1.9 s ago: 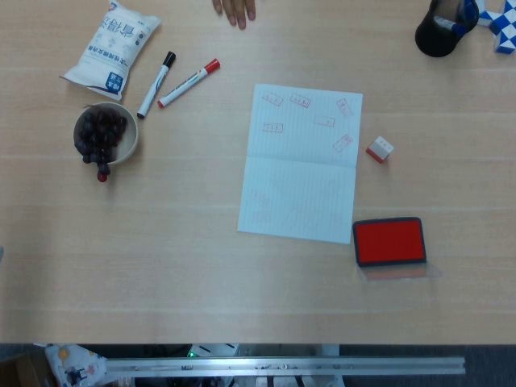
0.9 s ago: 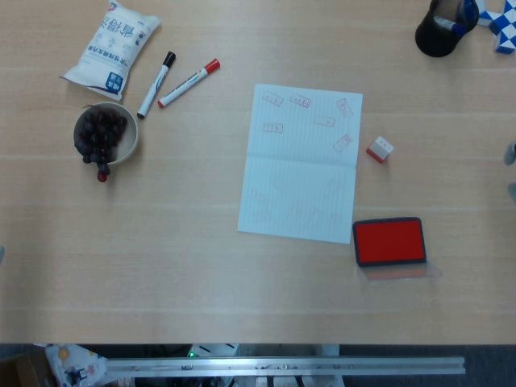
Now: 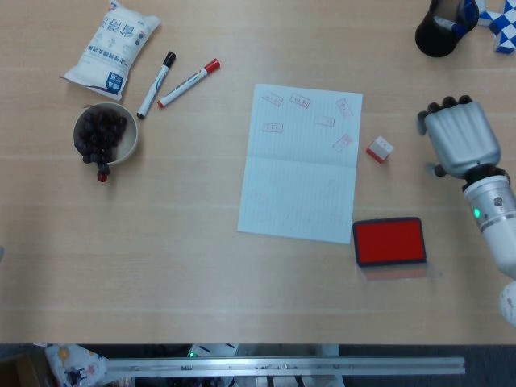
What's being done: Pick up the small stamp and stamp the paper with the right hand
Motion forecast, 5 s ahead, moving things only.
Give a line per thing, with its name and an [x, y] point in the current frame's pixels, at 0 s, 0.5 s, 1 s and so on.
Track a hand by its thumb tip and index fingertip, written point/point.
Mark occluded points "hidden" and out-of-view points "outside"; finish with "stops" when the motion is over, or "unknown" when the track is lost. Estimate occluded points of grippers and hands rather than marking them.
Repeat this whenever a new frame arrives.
small white and red stamp: [380, 149] [380, 149] [380, 149] [380, 149] [380, 151] [380, 156] hidden [383, 168] stops
right robot hand: [428, 167]/[422, 131] [406, 164]/[398, 130] [390, 164]/[380, 129] [384, 170]/[373, 135] [382, 184]/[368, 148] [382, 188]/[366, 152] [382, 202]/[364, 167] [386, 188]/[370, 154] [390, 178]/[377, 147] [389, 179]/[378, 155] [391, 174]/[383, 157]

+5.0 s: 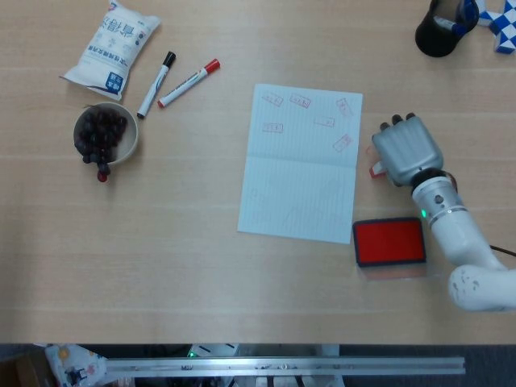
small white and red stamp: [383, 168] [378, 166] [362, 161] [338, 150] [322, 144] [309, 144] [306, 145] stops
right robot hand: [391, 174]/[383, 157] [387, 173]/[379, 157] [371, 168]/[363, 152] [347, 157]/[339, 141] [329, 151]/[322, 135] [316, 151]/[309, 135] [312, 151]/[305, 135] stops

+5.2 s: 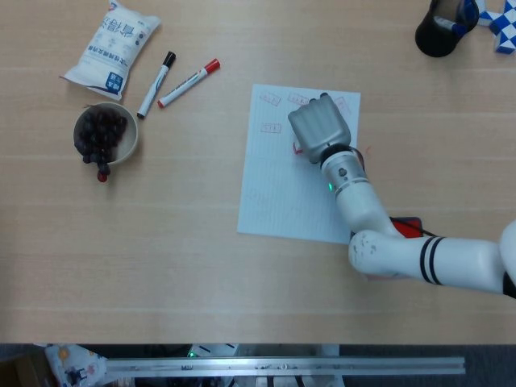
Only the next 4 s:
small white and red stamp: [303, 146] [330, 134] [392, 150] [401, 160] stops
right robot hand: [310, 152]/[303, 136] [338, 142]/[331, 127] [401, 158]/[393, 142] [408, 168]/[402, 152] [406, 170]/[399, 154] [404, 171]/[397, 152] [407, 170]/[397, 148] [443, 157]/[433, 128] outside

